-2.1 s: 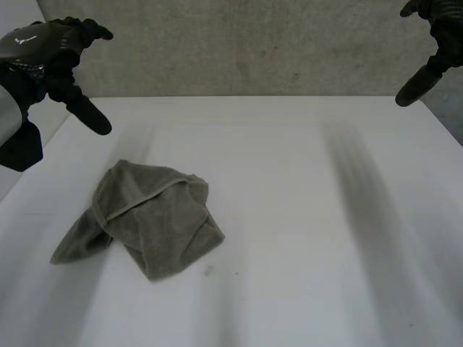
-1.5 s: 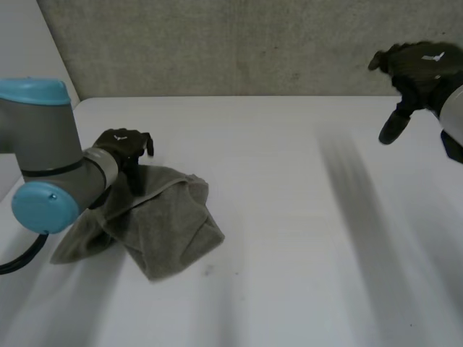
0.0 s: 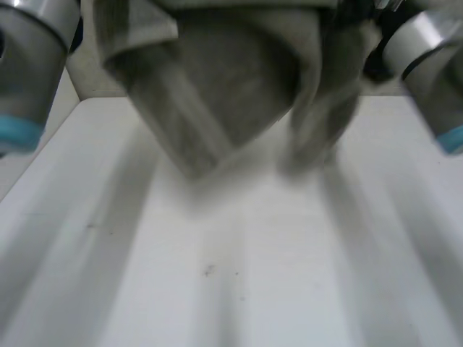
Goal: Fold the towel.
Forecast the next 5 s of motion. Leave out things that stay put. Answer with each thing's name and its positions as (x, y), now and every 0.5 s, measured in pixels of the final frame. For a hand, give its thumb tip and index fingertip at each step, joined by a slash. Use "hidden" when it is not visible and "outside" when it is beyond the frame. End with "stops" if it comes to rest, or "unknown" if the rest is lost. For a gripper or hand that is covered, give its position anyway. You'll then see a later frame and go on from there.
gray towel: (226, 75) (257, 152) (276, 200) (276, 203) (276, 203) (276, 203) (275, 202) (270, 198) (268, 183) (271, 156) (250, 139)
left robot hand: outside outside (158, 174)/(169, 156) (150, 173)/(164, 152) (147, 177)/(160, 157) (145, 180)/(158, 159) (145, 180)/(158, 160) (146, 180)/(158, 160) (131, 170)/(145, 149) (121, 126)/(134, 105) (136, 111)/(146, 92)
right robot hand: (339, 25)/(327, 14) (311, 166)/(289, 130) (313, 246)/(287, 193) (354, 253)/(330, 201) (375, 269)/(348, 224) (376, 265)/(352, 224) (378, 263)/(357, 226) (380, 238)/(365, 214) (417, 183)/(408, 163) (442, 100)/(435, 78) (394, 89)/(381, 70)

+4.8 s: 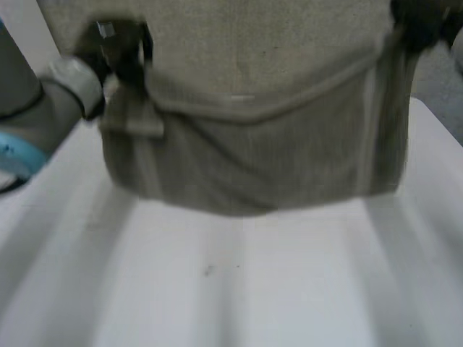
gray towel: (264, 137) (228, 141) (237, 167) (244, 188) stops
left robot hand: (139, 85)/(148, 64) (132, 150)/(143, 134) (135, 173)/(150, 143) (136, 201)/(155, 157) (133, 242)/(155, 193) (130, 270)/(152, 220) (127, 248)/(141, 209) (125, 225)/(130, 198) (123, 208)/(122, 189) (122, 208)/(126, 188) (120, 208)/(130, 187)
right robot hand: (410, 49)/(399, 29) (370, 148)/(355, 132) (381, 186)/(365, 168) (389, 216)/(372, 197) (389, 220)/(372, 201) (388, 223)/(371, 204) (386, 225)/(370, 206) (385, 227)/(368, 209) (384, 229)/(368, 211) (387, 227)/(370, 209) (389, 225)/(371, 206)

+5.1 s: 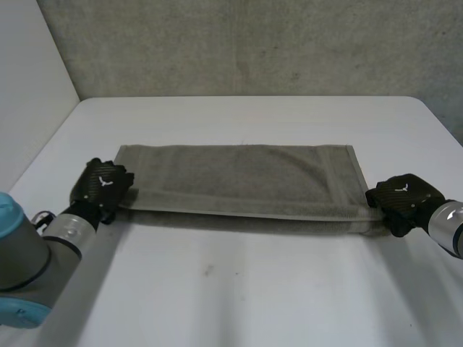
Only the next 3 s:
gray towel: (246, 188) (254, 210) (260, 214) (260, 204) (260, 200) (260, 200) (292, 202)
left robot hand: (120, 208)/(131, 187) (93, 233)/(109, 210) (112, 204)/(124, 187) (129, 180)/(145, 146) (130, 169)/(150, 115) (129, 183)/(141, 116) (128, 191)/(138, 122)
right robot hand: (390, 225)/(372, 206) (430, 251)/(408, 233) (411, 223)/(390, 207) (395, 199)/(373, 171) (395, 165)/(376, 116) (391, 222)/(370, 174) (448, 204)/(435, 175)

